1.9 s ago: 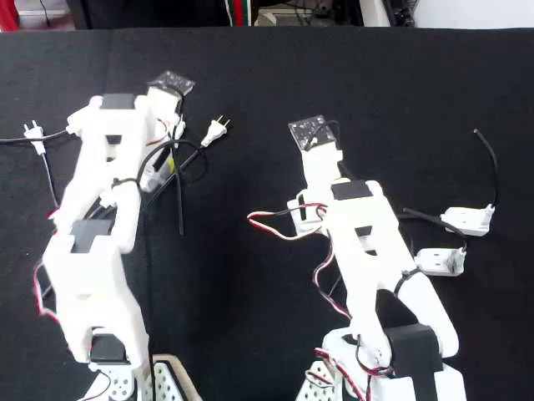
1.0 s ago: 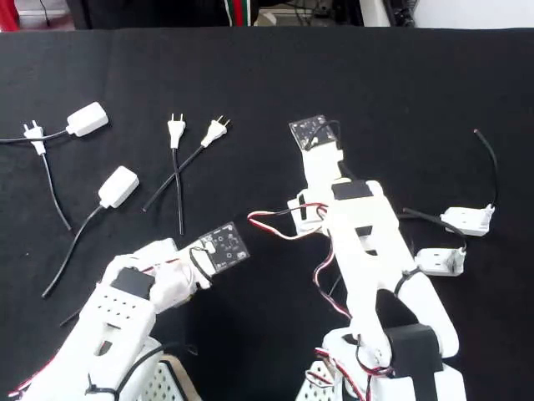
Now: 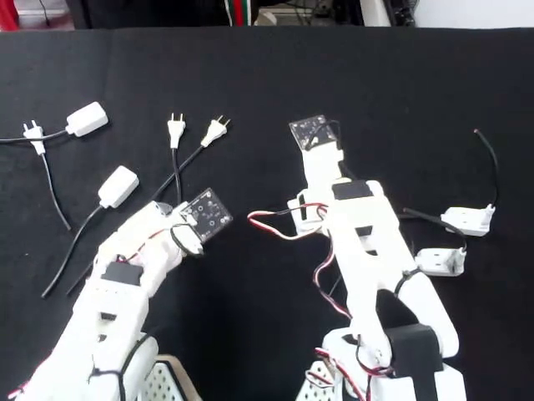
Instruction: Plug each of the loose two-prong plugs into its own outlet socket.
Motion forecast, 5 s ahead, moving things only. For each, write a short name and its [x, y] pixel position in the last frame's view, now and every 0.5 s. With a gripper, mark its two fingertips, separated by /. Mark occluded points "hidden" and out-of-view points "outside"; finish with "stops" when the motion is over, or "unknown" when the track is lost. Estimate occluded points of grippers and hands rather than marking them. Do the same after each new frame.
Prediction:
white outlet socket with black cord: [162, 216] [164, 220] hidden [180, 246] stops
white two-prong plug with black cord: [176, 132] [176, 132] [176, 132] [176, 132] hidden hidden hidden hidden hidden [174, 171] hidden
left gripper: [151, 211]/[169, 231] [153, 215]/[171, 235] [155, 241]/[182, 272] [101, 264]/[121, 270] [91, 271]/[110, 273] [92, 274]/[110, 276] stops
right gripper: [317, 194]/[334, 189] [317, 194]/[334, 189] [317, 194]/[334, 189] [271, 174]/[289, 167] [232, 162]/[251, 153] [195, 152]/[215, 141] [166, 143]/[185, 133] [170, 139]/[182, 131] [181, 130]/[194, 120] [216, 152]/[235, 139] [176, 174]/[193, 162]

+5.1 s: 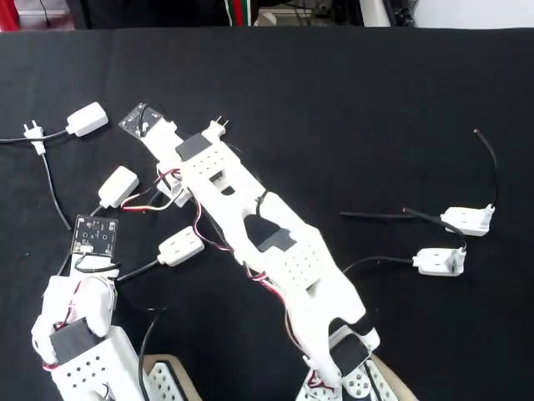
white two-prong plug with black cord: hidden hidden hidden [264, 214] [264, 214] hidden [261, 220] [261, 226] [260, 231] [260, 231] [266, 246]
right gripper: [168, 178]/[185, 167] [187, 186]/[199, 177] [238, 185]/[250, 174] [270, 206]/[284, 194] [271, 218]/[286, 203] [260, 226]/[273, 208] [265, 223]/[277, 210] [272, 212]/[286, 200] [279, 200]/[295, 191] [286, 198]/[300, 201] [283, 197]/[295, 196]

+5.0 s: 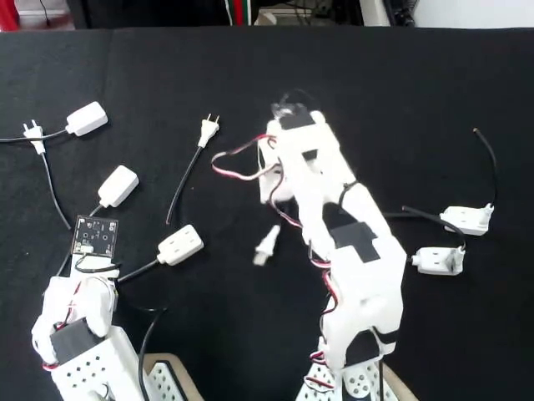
white two-prong plug with black cord: [266, 246] [272, 226] [278, 206] [278, 206] [278, 206] [280, 206] [281, 206] [281, 206] [281, 207] [281, 210] [280, 214]
right gripper: [283, 197]/[295, 196] [280, 196]/[293, 192] [276, 195]/[291, 187] [276, 207]/[292, 199] [277, 203]/[293, 195] [277, 204]/[293, 197] [277, 207]/[292, 198] [274, 199]/[291, 191] [297, 198]/[314, 191] [283, 206]/[302, 199] [276, 210]/[294, 201]

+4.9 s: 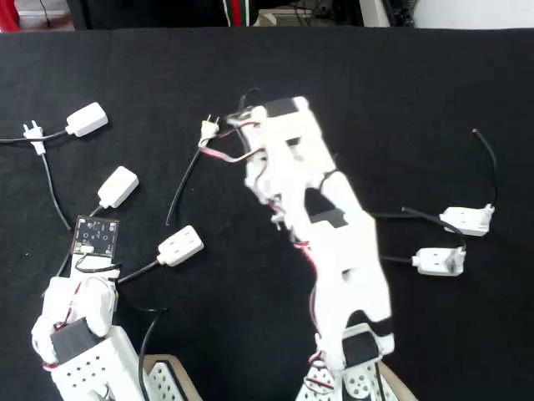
white two-prong plug with black cord: [279, 214] [283, 213] hidden [290, 208] [287, 211] [288, 211] [286, 215] [283, 216] [283, 216] [284, 221] [284, 221]
right gripper: [275, 210]/[294, 201] [278, 211]/[295, 202] [277, 211]/[294, 201] [291, 210]/[308, 200] [290, 208]/[307, 200] [283, 211]/[300, 203] [280, 210]/[297, 202] [278, 209]/[295, 199] [282, 208]/[300, 199] [278, 221]/[295, 211] [279, 223]/[296, 213]

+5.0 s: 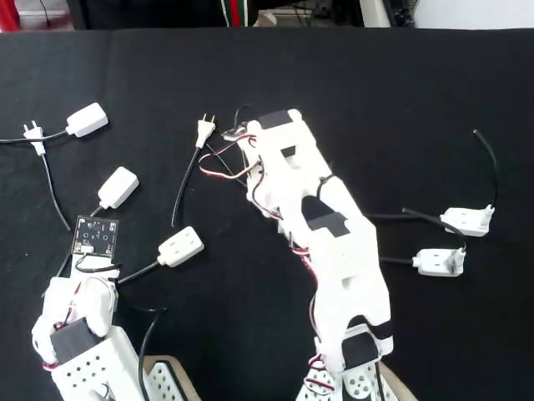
white two-prong plug with black cord: [284, 221] [284, 221] [284, 221] [284, 221] [284, 221] [286, 218] [285, 217] [284, 217] [261, 235] [261, 235] [256, 216]
right gripper: [279, 223]/[296, 213] [276, 221]/[294, 211] [271, 221]/[289, 210] [276, 218]/[294, 208] [276, 219]/[294, 209] [279, 218]/[296, 208] [279, 217]/[295, 208] [279, 220]/[293, 211] [255, 236]/[267, 227] [255, 236]/[267, 227] [250, 216]/[262, 209]

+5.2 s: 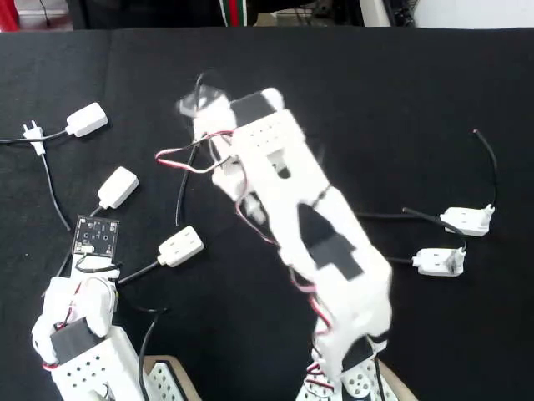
white two-prong plug with black cord: [255, 208] [235, 156] [231, 180] [223, 194] [215, 204] [211, 209] [210, 211] [207, 210] [198, 210] [190, 225] [186, 221]
left gripper: [96, 276]/[113, 279] [111, 236]/[139, 242] [159, 209]/[195, 220] [171, 208]/[206, 225] [173, 209]/[204, 232] [169, 206]/[200, 228] [161, 201]/[195, 217] [136, 219]/[173, 233] [91, 242]/[126, 250] [78, 250]/[111, 253] [77, 250]/[109, 253]
right gripper: [248, 208]/[260, 201] [234, 156]/[248, 150] [221, 177]/[238, 168] [213, 190]/[231, 181] [204, 201]/[223, 193] [201, 207]/[217, 198] [202, 209]/[214, 199] [197, 209]/[210, 198] [187, 209]/[203, 199] [181, 226]/[197, 217] [176, 224]/[193, 215]

